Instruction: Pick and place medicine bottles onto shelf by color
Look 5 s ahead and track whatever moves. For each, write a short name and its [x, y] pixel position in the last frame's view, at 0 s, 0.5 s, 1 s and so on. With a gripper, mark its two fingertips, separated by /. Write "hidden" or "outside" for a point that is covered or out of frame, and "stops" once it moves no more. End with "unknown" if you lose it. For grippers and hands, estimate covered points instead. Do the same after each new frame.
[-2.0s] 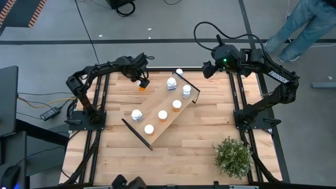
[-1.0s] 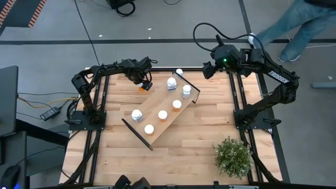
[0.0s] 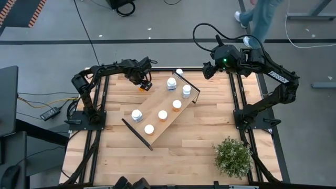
orange pill bottle with white cap: [142, 86] [142, 85] [141, 82] [140, 80] [143, 84] [147, 94] [149, 100] [150, 103] stops
robot's left gripper: [139, 83]/[144, 87] [138, 83]/[144, 86] [137, 80]/[143, 83] [140, 74]/[145, 78] [138, 75]/[143, 80] [145, 92]/[149, 98] [146, 98]/[150, 105] [148, 98]/[151, 105] [147, 98]/[152, 106] [149, 86]/[156, 96] [157, 51]/[167, 56]
robot's right gripper: [204, 64]/[213, 58] [204, 64]/[213, 58] [204, 64]/[213, 58] [204, 64]/[213, 57] [204, 64]/[213, 57] [202, 68]/[210, 61] [201, 70]/[209, 63] [200, 72]/[208, 65] [201, 74]/[209, 66] [201, 74]/[209, 66] [199, 69]/[207, 63]

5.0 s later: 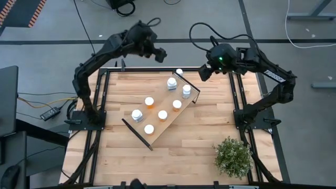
robot's left gripper: [157, 51]/[167, 56] [147, 48]/[156, 54] [143, 51]/[151, 58] [140, 47]/[148, 55] [140, 47]/[148, 55] [139, 48]/[148, 55] [139, 48]/[148, 55] [139, 48]/[148, 55] [139, 48]/[147, 56] [139, 48]/[147, 56] [137, 51]/[145, 59]
robot's right gripper: [199, 69]/[207, 63] [180, 67]/[187, 63] [176, 69]/[184, 67] [174, 72]/[183, 70] [176, 73]/[184, 71] [176, 72]/[184, 72] [177, 72]/[183, 71] [178, 71]/[183, 71] [176, 67]/[181, 66] [176, 67]/[181, 66] [173, 72]/[181, 71]

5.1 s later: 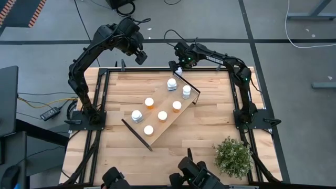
white medicine bottle: [178, 72] [179, 72] [179, 72] [179, 72] [179, 71] [178, 70] [177, 69] [174, 66] [169, 62] [169, 63] [168, 65]
robot's left gripper: [137, 51]/[145, 58] [137, 51]/[145, 58] [137, 51]/[145, 58] [137, 51]/[145, 58] [137, 51]/[145, 58] [137, 51]/[145, 58] [138, 50]/[145, 59] [138, 50]/[145, 59] [138, 50]/[145, 59] [153, 49]/[156, 59] [160, 55]/[161, 66]
robot's right gripper: [173, 70]/[181, 69] [175, 69]/[183, 68] [176, 73]/[184, 72] [176, 72]/[183, 72] [177, 72]/[182, 71] [176, 69]/[181, 68] [175, 69]/[180, 68] [173, 63]/[178, 62] [169, 58]/[174, 57] [169, 62]/[171, 58] [169, 67]/[169, 60]

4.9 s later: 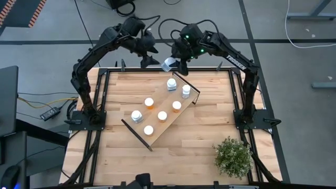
robot's left gripper: [158, 53]/[159, 63] [165, 62]/[165, 72] [166, 65]/[166, 73] [166, 66]/[166, 72] [165, 64]/[165, 70] [164, 63]/[164, 68] [164, 62]/[165, 67] [168, 59]/[168, 64] [168, 59]/[168, 63] [167, 59]/[167, 64] [161, 59]/[162, 65]

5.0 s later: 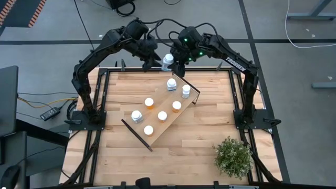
white medicine bottle: [167, 62] [164, 73] [161, 87] [161, 95] stops
robot's left gripper: [161, 59]/[162, 65] [152, 53]/[153, 59] [147, 52]/[149, 57] [145, 57]/[147, 62] [146, 60]/[148, 65] [145, 61]/[146, 66] stops
robot's right gripper: [168, 67]/[169, 62] [166, 74]/[167, 69] [163, 91]/[165, 86] [163, 100]/[164, 94] [161, 94]/[163, 89] [161, 94]/[165, 90] [161, 97]/[164, 93] stops

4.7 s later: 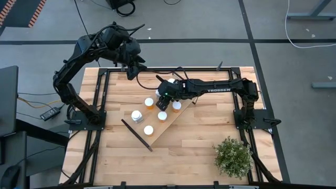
robot's left gripper: [145, 62]/[147, 68] [145, 62]/[146, 68] [145, 63]/[146, 68] [143, 62]/[145, 68] [142, 63]/[143, 69] [136, 59]/[137, 62] [149, 53]/[149, 53] [128, 70]/[128, 70] [94, 74]/[94, 75] [88, 81]/[88, 81] [84, 79]/[84, 79]
robot's right gripper: [160, 98]/[165, 93] [161, 96]/[166, 91] [161, 95]/[166, 90] [164, 93]/[169, 88] [174, 74]/[180, 71] [181, 75]/[185, 72] [187, 82]/[189, 79] [196, 80]/[197, 77] [192, 74]/[194, 72] [192, 69]/[194, 67] [195, 66]/[195, 66]

